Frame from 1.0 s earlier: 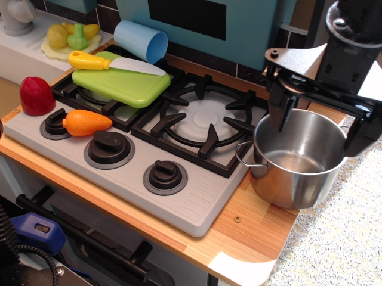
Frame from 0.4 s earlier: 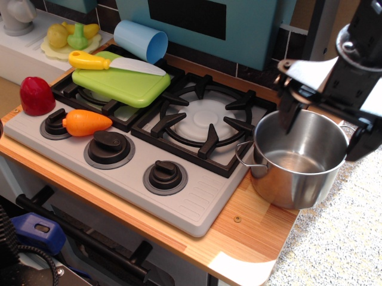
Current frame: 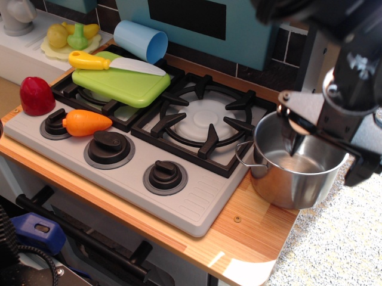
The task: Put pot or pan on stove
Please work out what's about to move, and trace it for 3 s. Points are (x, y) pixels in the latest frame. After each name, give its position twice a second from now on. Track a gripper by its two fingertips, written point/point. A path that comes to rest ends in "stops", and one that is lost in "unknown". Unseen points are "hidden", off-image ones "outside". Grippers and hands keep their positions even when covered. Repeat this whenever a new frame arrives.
stainless steel pot: (297, 159) (297, 159) (296, 159) (284, 154) (261, 110) (222, 80) (215, 72)
black robot gripper: (291, 156)/(349, 185) (293, 172)/(345, 197) (297, 178)/(332, 198) (310, 174)/(326, 187) (294, 136)/(307, 147) (253, 110)/(263, 120) (241, 99)/(248, 108)

